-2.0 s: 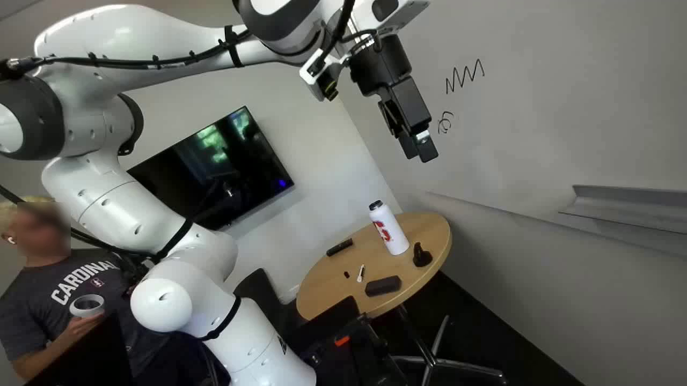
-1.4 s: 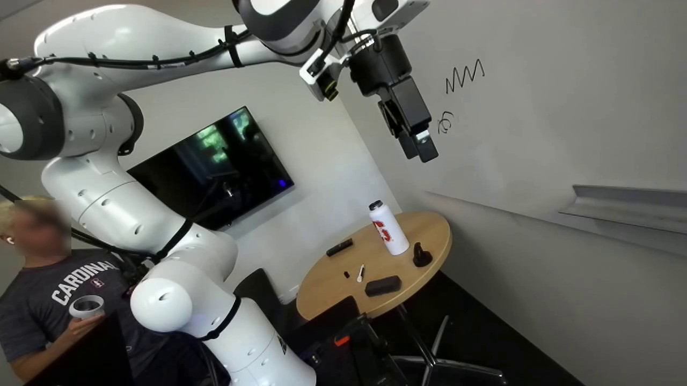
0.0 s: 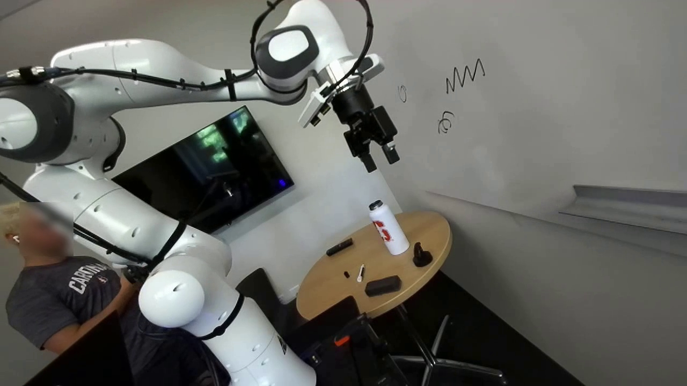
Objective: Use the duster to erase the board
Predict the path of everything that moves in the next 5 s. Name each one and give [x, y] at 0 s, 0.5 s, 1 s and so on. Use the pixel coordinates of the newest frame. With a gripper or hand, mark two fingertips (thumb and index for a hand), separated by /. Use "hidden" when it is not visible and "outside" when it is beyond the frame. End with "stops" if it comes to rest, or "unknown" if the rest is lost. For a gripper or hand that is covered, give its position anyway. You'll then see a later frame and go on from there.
white VR controller: hidden [76, 322] [102, 320] [101, 325] [75, 307] [87, 311] [96, 320] [91, 323] [87, 325] [85, 328] [84, 331]
human hand: [124, 277]/[136, 283] [89, 310]/[104, 316] [104, 319]/[120, 317] outside [73, 297]/[86, 297] [89, 308]/[104, 304] [95, 318]/[111, 313] [88, 323]/[102, 324] [83, 328]/[94, 333] outside outside
gripper: [396, 162]/[375, 171] [374, 171]/[353, 181] [373, 175]/[350, 187] [375, 208]/[349, 221] [377, 221]/[351, 234] [382, 228]/[357, 244] [383, 251]/[364, 268] [385, 254]/[367, 271] [377, 256]/[367, 273] [374, 268]/[372, 282] [377, 276]/[379, 289]

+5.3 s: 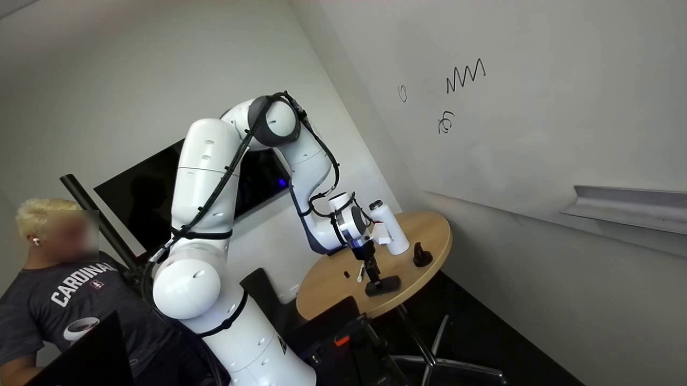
black duster: [383, 285] [383, 285] [383, 286] [382, 286] [382, 283] [378, 260] [376, 239] [375, 226] [371, 184] [371, 161] [371, 129]
white VR controller: [83, 332] [81, 331] [78, 331] [75, 331] [70, 329] [46, 317] [33, 313] [51, 332] [58, 325] [76, 340] [96, 333]
human hand: outside [74, 336]/[86, 339] [73, 334]/[87, 336] [72, 333]/[87, 332] [68, 330]/[85, 328] [45, 317]/[62, 319] [33, 314]/[48, 319] [47, 337]/[60, 344] [54, 330]/[72, 337] outside outside
gripper: [378, 274]/[381, 288] [380, 275]/[379, 289] [382, 276]/[379, 291] [385, 279]/[380, 293] [385, 283]/[382, 292] [383, 262]/[377, 272] [378, 232]/[372, 244] [377, 226]/[370, 238] [373, 178]/[368, 191] [373, 150]/[369, 164] [372, 133]/[369, 147]

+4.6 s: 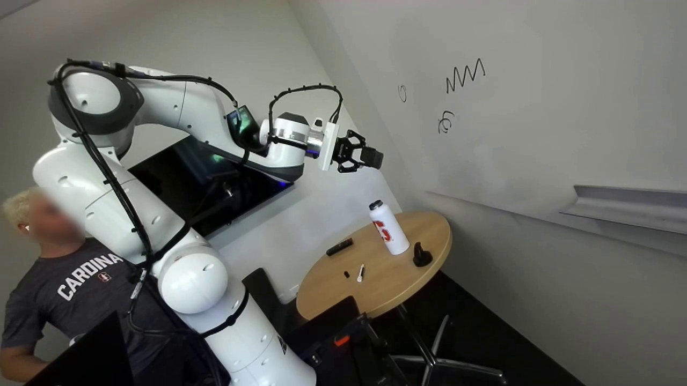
black duster: [371, 158] [371, 121] [373, 98] [378, 94] [383, 91] [386, 91] [390, 91] [394, 89] [397, 88] [398, 97] [400, 105]
white VR controller: [79, 344] [100, 331] [113, 322] [112, 322] [101, 324] [114, 323] [125, 323] [130, 323] [135, 323] [141, 327] [125, 327]
human hand: outside outside outside outside [95, 324]/[110, 330] [111, 322]/[125, 330] [123, 321]/[136, 330] [126, 321]/[141, 328] [130, 322]/[146, 327] [135, 327]/[152, 329] [128, 325]/[144, 329]
gripper: [373, 151]/[369, 165] [371, 123]/[369, 137] [373, 91]/[374, 106] [377, 88]/[379, 103] [381, 87]/[384, 101] [383, 89]/[386, 103] [389, 85]/[391, 99] [393, 77]/[395, 91] [395, 82]/[396, 96] [397, 94]/[397, 107] [399, 103]/[399, 116]

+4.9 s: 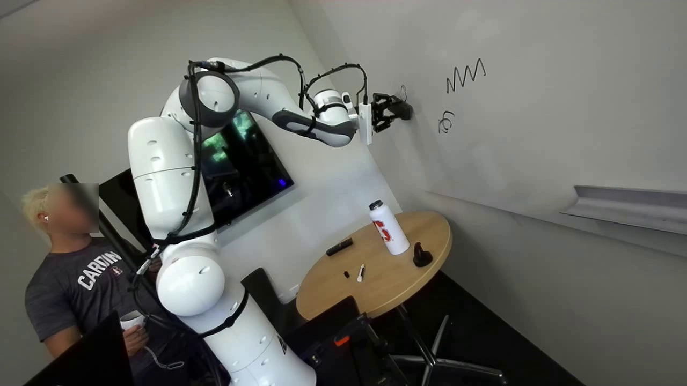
black duster: [400, 108] [398, 96] [396, 78] [387, 81] [371, 126] [353, 174] [349, 195] [351, 216] [352, 244] [361, 257] [371, 265]
white VR controller: [132, 326] [104, 330] [94, 332] [50, 324] [52, 331] [68, 320] hidden hidden [131, 342] [138, 351] hidden
human hand: [128, 325]/[144, 329] outside outside [35, 323]/[49, 328] [48, 336]/[61, 339] [62, 324]/[75, 328] outside outside [128, 347]/[135, 357] [132, 353]/[138, 364] outside
gripper: [399, 103]/[399, 116] [396, 93]/[397, 106] [393, 71]/[396, 86] [388, 71]/[391, 86] [370, 115]/[368, 130] [354, 177]/[347, 190] [353, 183]/[346, 195] [356, 212]/[347, 222] [358, 241]/[348, 250] [365, 256]/[354, 263] [381, 261]/[371, 267]

